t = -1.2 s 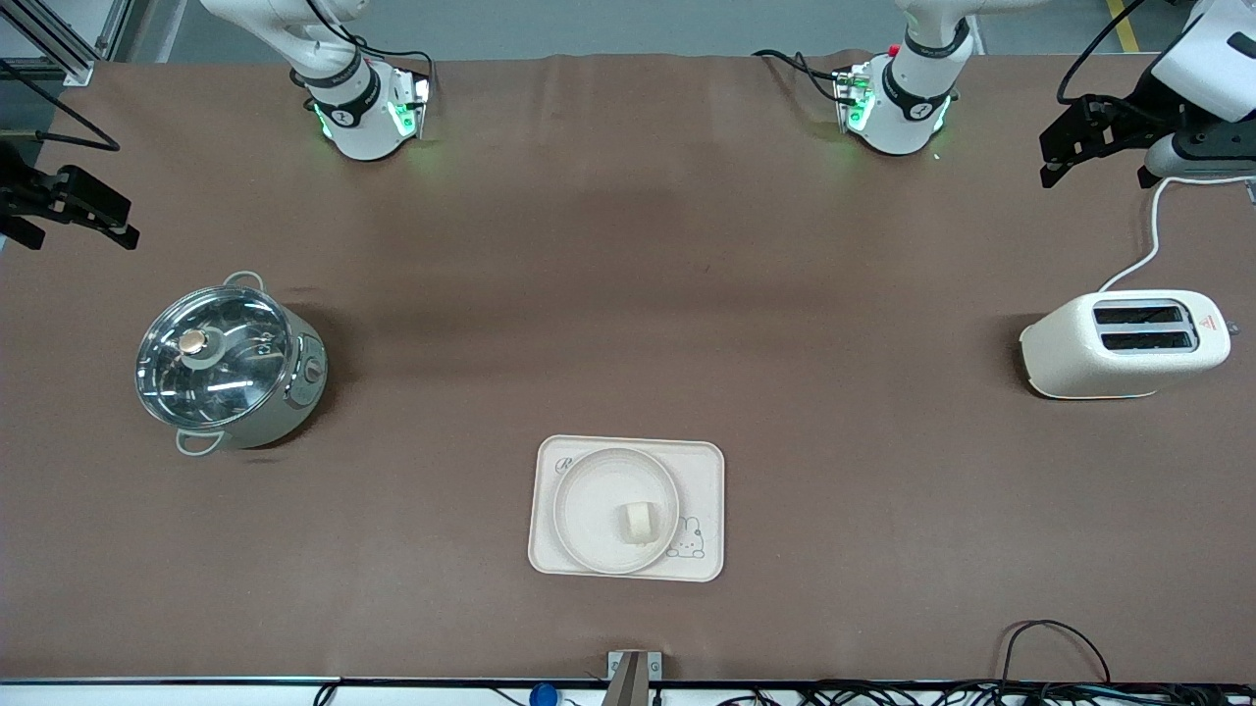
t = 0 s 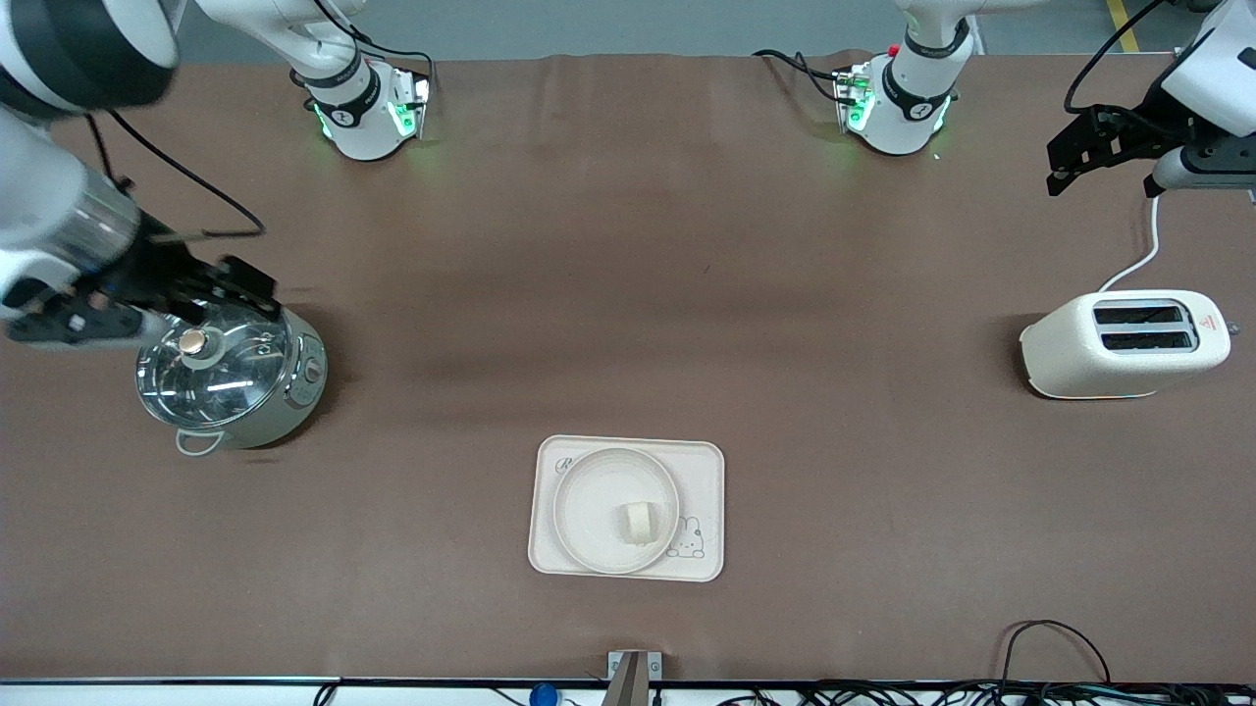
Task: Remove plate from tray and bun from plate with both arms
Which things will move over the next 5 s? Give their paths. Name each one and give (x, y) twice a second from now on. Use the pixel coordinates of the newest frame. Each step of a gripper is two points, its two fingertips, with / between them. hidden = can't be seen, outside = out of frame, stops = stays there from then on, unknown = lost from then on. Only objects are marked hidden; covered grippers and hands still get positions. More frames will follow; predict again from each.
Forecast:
round white plate: (616, 510) (616, 510) (616, 510) (616, 510) (616, 510) (618, 511) (624, 516) (624, 454) (621, 375) (633, 367) (635, 369)
small white bun: (638, 522) (638, 522) (638, 522) (638, 522) (638, 522) (639, 522) (644, 537) (644, 478) (642, 398) (653, 386) (655, 389)
robot's left gripper: (1053, 189)/(1143, 191) (1052, 196)/(1140, 197) (1049, 202)/(1136, 204) (1045, 209)/(1131, 210) (1049, 207)/(1135, 208) (1052, 207)/(1139, 208) (1046, 207)/(1132, 209) (971, 241)/(1051, 249) (826, 291)/(893, 291) (728, 313)/(785, 302) (686, 334)/(735, 313)
robot's right gripper: (205, 318)/(276, 314) (388, 409)/(444, 409) (492, 448)/(541, 458) (524, 481)/(567, 493) (541, 495)/(573, 504) (551, 500)/(567, 504) (564, 502)/(566, 503) (589, 451)/(591, 452) (557, 364)/(559, 364) (577, 362)/(579, 362) (578, 367)/(580, 367)

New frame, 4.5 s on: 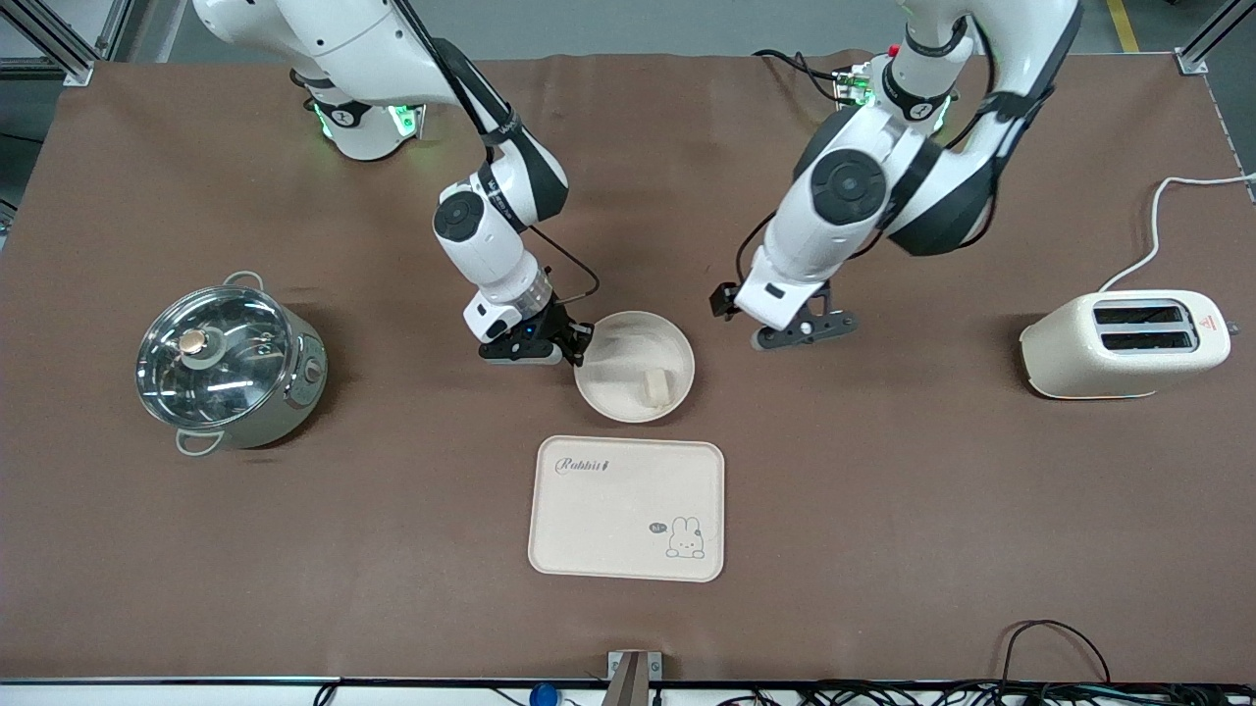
small white bun: (653, 386) (655, 389) (657, 392) (657, 394) hidden hidden hidden hidden hidden (881, 437) (881, 437)
robot's left gripper: (726, 314)/(783, 303) (685, 334)/(733, 313) (643, 360)/(687, 335) (642, 382)/(680, 359) (646, 389)/(667, 376) (649, 390)/(657, 385) (689, 397)/(696, 392) (831, 429)/(840, 422) (869, 438)/(886, 425) (851, 444)/(896, 414) (913, 388)/(979, 361)
robot's right gripper: (577, 362)/(579, 362) (578, 367)/(580, 367) (577, 370)/(588, 369) (525, 371)/(570, 374) (372, 388)/(423, 386) (185, 384)/(250, 377) (56, 350)/(140, 342) (65, 350)/(148, 342) (54, 335)/(129, 339) (20, 331)/(102, 331) (31, 309)/(113, 307)

